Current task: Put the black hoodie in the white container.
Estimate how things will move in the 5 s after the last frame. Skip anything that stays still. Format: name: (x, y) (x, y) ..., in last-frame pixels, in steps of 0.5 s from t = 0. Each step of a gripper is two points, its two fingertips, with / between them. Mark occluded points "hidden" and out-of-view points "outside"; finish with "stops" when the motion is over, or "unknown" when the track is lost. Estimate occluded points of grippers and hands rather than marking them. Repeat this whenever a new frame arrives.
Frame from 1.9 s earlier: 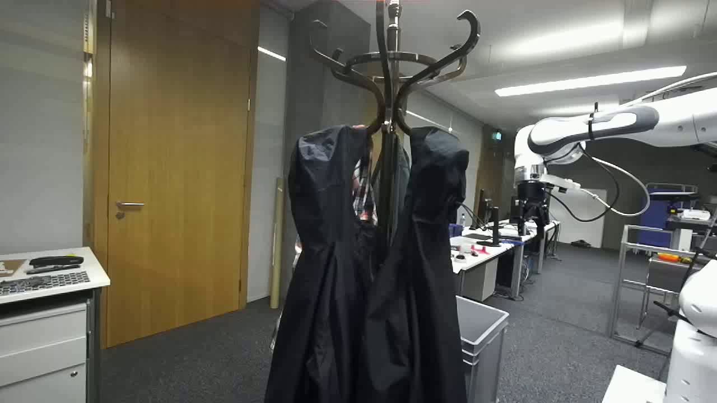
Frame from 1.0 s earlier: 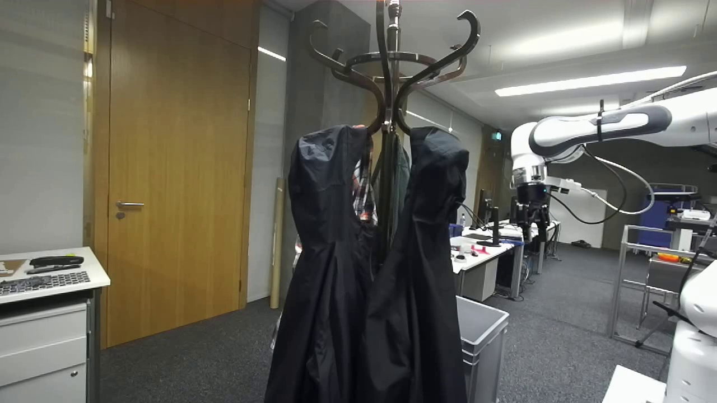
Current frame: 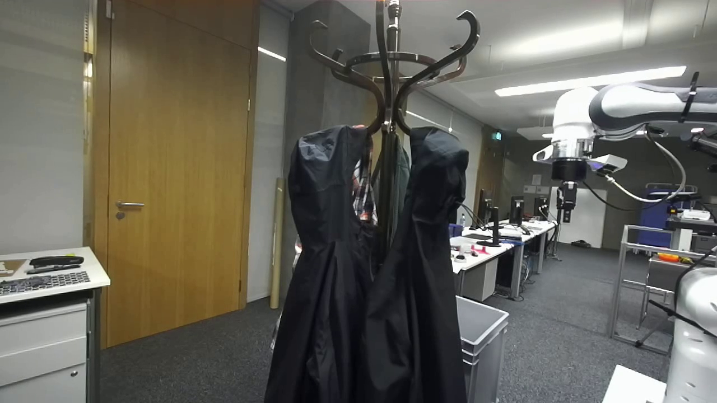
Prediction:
gripper: (560, 224)/(564, 225) (535, 222)/(545, 220) (526, 208)/(537, 206) (528, 209)/(539, 207) (523, 209)/(533, 208) (500, 192)/(505, 191) (482, 173)/(485, 174) (462, 160)/(463, 163) (453, 157)/(452, 162) (447, 157)/(447, 160) (455, 154)/(455, 154)

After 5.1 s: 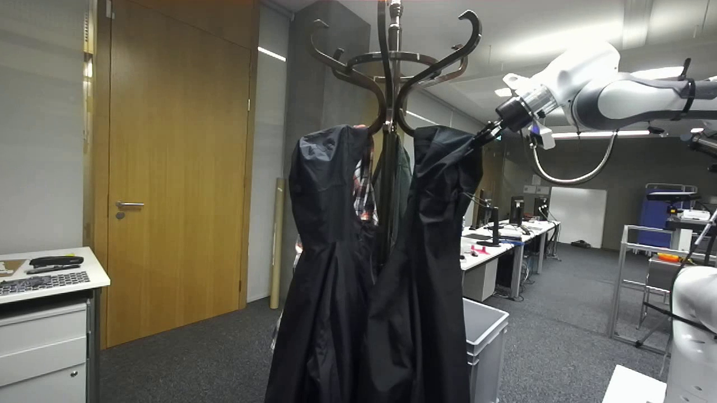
black hoodie: (426, 283) (444, 282) (485, 301) (507, 304) (501, 307) (504, 306) (504, 307) (502, 310) (502, 306) (498, 302) (492, 301)
gripper: (458, 153)/(458, 154) (476, 142)/(476, 142) (493, 148)/(493, 148) (512, 156)/(511, 156) (516, 158)/(515, 159) (516, 158)/(515, 159) (516, 159)/(515, 160) (516, 168)/(516, 168) (515, 161)/(514, 161) (500, 149)/(500, 148) (492, 145)/(491, 145)

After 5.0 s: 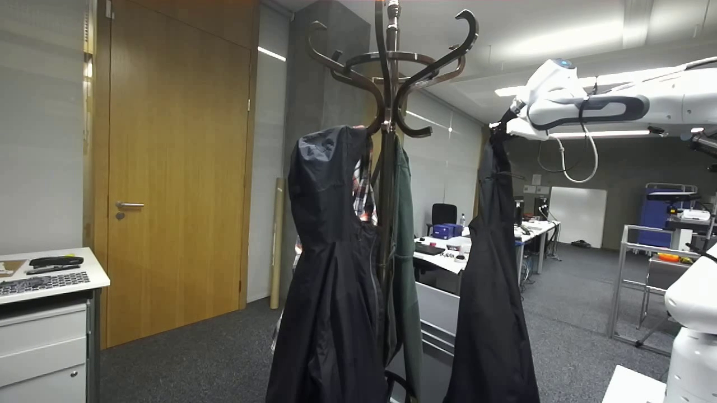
black hoodie: (492, 301) (486, 302) (484, 302) (485, 303) (485, 304) (484, 306) (479, 310) (475, 318) (477, 340) (478, 361) (478, 368)
gripper: (492, 145)/(491, 145) (484, 143)/(483, 142) (483, 149)/(482, 149) (483, 148)/(482, 148) (481, 151)/(481, 151) (473, 156)/(472, 155) (461, 166)/(461, 165) (460, 177)/(455, 175) (465, 176)/(452, 169) (466, 172)/(452, 163) (473, 165)/(458, 156)

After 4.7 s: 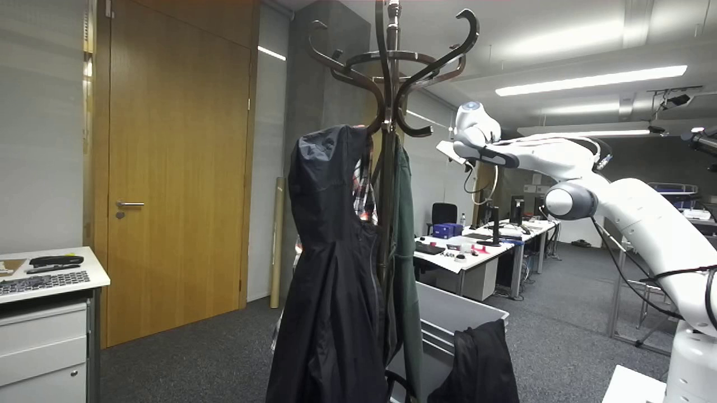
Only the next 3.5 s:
gripper: (467, 170)/(452, 161) (477, 161)/(462, 151) (485, 152)/(468, 143) (502, 153)/(481, 148) (511, 160)/(489, 158) (507, 165)/(486, 162) (500, 167)/(480, 162) (496, 168)/(477, 162)

